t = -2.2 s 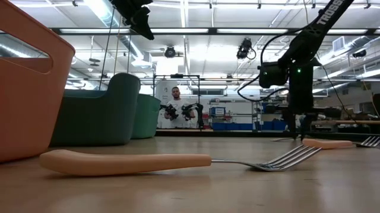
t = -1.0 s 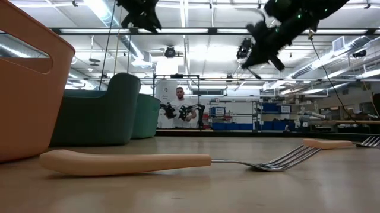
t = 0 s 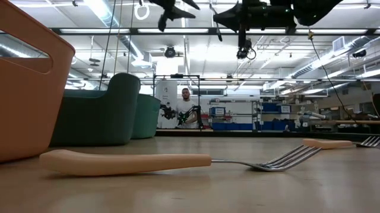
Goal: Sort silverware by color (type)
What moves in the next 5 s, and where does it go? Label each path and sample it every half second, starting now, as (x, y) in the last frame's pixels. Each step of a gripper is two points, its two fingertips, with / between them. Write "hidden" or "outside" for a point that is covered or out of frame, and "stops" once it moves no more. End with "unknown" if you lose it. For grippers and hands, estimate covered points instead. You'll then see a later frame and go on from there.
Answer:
slim metal utensil: (216, 22) (212, 34) (210, 35) (204, 35) hidden hidden hidden hidden hidden hidden hidden
robot's left gripper: (196, 16)/(200, 9) (207, 24)/(211, 16) (208, 24)/(209, 20) (207, 12)/(207, 11) outside outside outside outside outside outside outside
robot's right gripper: (214, 18)/(214, 18) (209, 28)/(209, 29) (206, 29)/(206, 30) (206, 24)/(206, 27) (213, 7)/(212, 14) (211, 13)/(212, 20) outside outside outside outside (228, 39)/(219, 56)

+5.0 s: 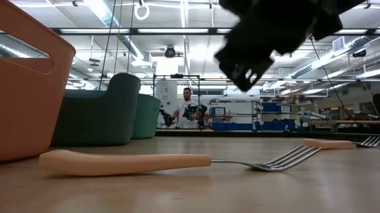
fork with peach handle: (179, 162) (179, 162) (185, 163) (186, 159) (214, 156) (217, 96) (224, 29) (225, 4) (224, 1) stops
robot's right gripper: (228, 39)/(219, 56) (227, 118)/(216, 127) (227, 164)/(215, 164) (235, 189)/(230, 185) (248, 184)/(247, 183) (244, 105)/(244, 105) (231, 27)/(231, 27) (223, 1)/(223, 1) (220, 0)/(220, 0) outside outside

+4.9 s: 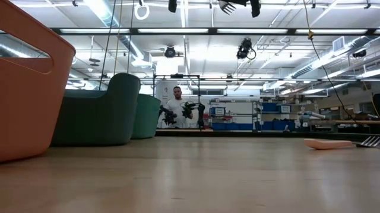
fork with peach handle: (221, 2) hidden hidden hidden hidden hidden hidden (82, 40) hidden hidden hidden
robot's left gripper: outside outside outside outside outside outside outside (88, 49)/(87, 47) (68, 90)/(66, 88) (111, 54)/(111, 50) (144, 22)/(145, 16)
robot's right gripper: outside outside outside outside outside outside outside outside outside (239, 34)/(240, 39) (307, 82)/(305, 87)

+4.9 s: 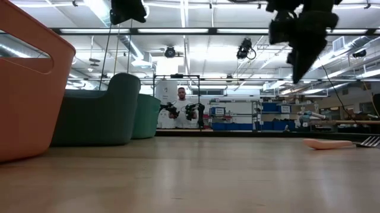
robot's left gripper: (144, 22)/(145, 16) (144, 22)/(145, 16) (143, 15)/(143, 9) (141, 11)/(141, 4) (144, 5)/outside stops
robot's right gripper: (295, 78)/(293, 82) (357, 72)/(362, 79) outside outside outside outside outside outside outside outside outside

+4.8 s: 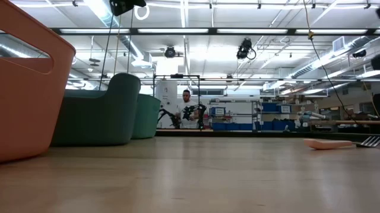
slim dark metal fork: hidden hidden (247, 77) (209, 58) (197, 38) (193, 19) (191, 16) (191, 17) (181, 18) hidden hidden
robot's left gripper: (144, 5)/outside (145, 8)/(145, 1) (148, 19)/(149, 13) (150, 32)/(154, 25) (174, 22)/(180, 13) (180, 6)/outside (178, 10)/(183, 2) (188, 7)/(189, 6) outside outside outside
robot's right gripper: outside (341, 100)/(340, 100) (253, 82)/(253, 82) (208, 62)/(208, 62) (198, 41)/(198, 41) (195, 23)/(195, 23) (193, 19)/(193, 19) (193, 20)/(193, 20) (190, 16)/(191, 17) (189, 3)/(191, 8) outside/(194, 3)

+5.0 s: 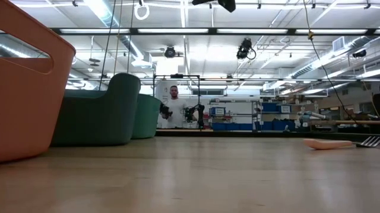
fork with peach handle: (343, 144) (343, 144) (343, 144) (343, 144) (343, 144) (343, 144) (343, 144) (340, 144) (325, 135) (283, 98) (205, 20)
robot's left gripper: outside outside outside outside (41, 11)/outside (78, 10)/(74, 1) (88, 16)/(84, 9) (98, 24)/(95, 19) (100, 26)/(98, 21) (110, 22)/(109, 16) outside
robot's right gripper: outside/(194, 3) outside outside outside (279, 33)/(278, 36) (326, 96)/(316, 97) (358, 133)/(344, 132) (363, 147)/(350, 146) (351, 147)/(349, 147) (296, 106)/(294, 107) (204, 18)/(205, 19)

